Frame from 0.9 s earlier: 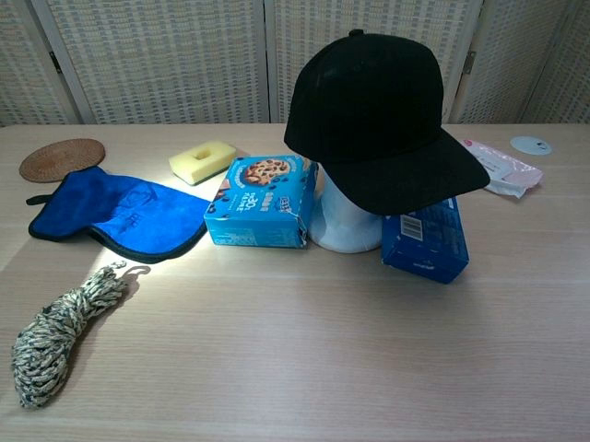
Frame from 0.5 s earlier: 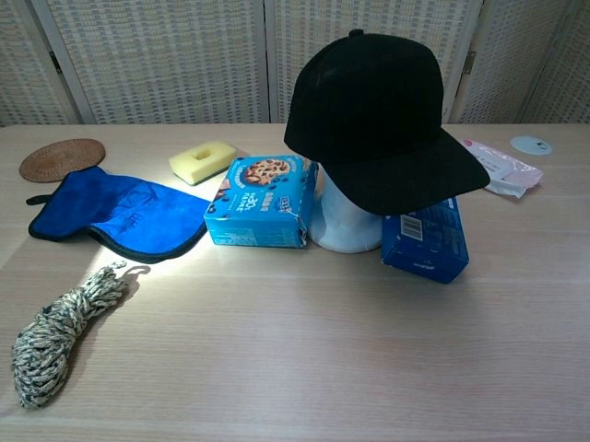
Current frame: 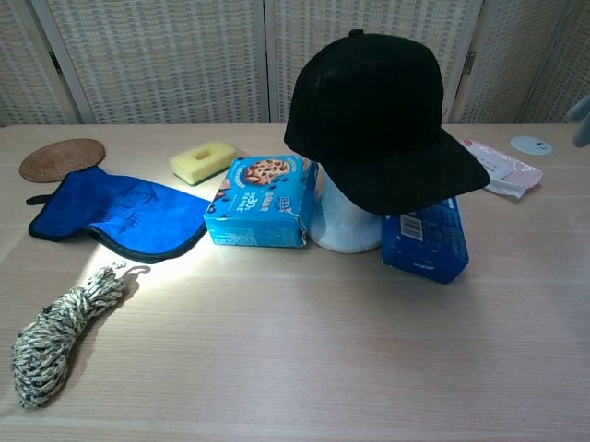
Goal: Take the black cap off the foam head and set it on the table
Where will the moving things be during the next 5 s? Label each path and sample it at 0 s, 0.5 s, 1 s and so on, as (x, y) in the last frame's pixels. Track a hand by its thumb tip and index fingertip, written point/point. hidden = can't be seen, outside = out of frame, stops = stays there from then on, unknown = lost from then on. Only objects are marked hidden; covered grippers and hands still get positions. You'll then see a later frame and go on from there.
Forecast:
black cap: (378, 124) (378, 124) (377, 124) (376, 120) (376, 112) (372, 97) (361, 78) (348, 65) (338, 45) (344, 13) (402, 3)
right robot hand: (588, 198)/(578, 143) (513, 199)/(495, 145) (469, 195)/(453, 150) (461, 179)/(449, 146) (465, 152)/(453, 128) (461, 110)/(452, 89) (440, 57)/(433, 41) (417, 21)/(407, 15) (404, 0)/(392, 0) outside outside

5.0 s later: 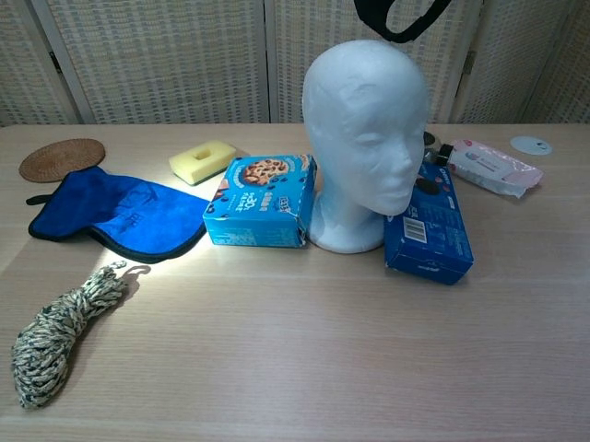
black cap: (402, 3) (485, 21) (478, 46) (437, 48) (454, 63) (494, 96) (500, 114) (509, 134) (501, 156) (499, 172) (506, 180)
right robot hand: outside outside outside outside (501, 6)/(498, 0) (530, 55)/(528, 38) (556, 109)/(553, 88) (574, 164)/(569, 127) (577, 215)/(552, 133) (579, 225)/(544, 120) outside

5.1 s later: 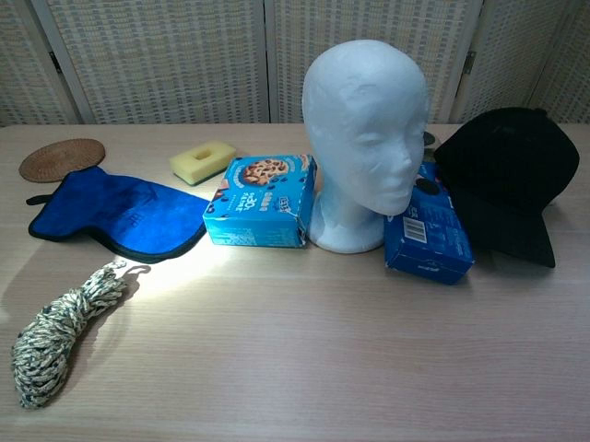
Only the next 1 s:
black cap: (508, 181) (523, 199) (523, 199)

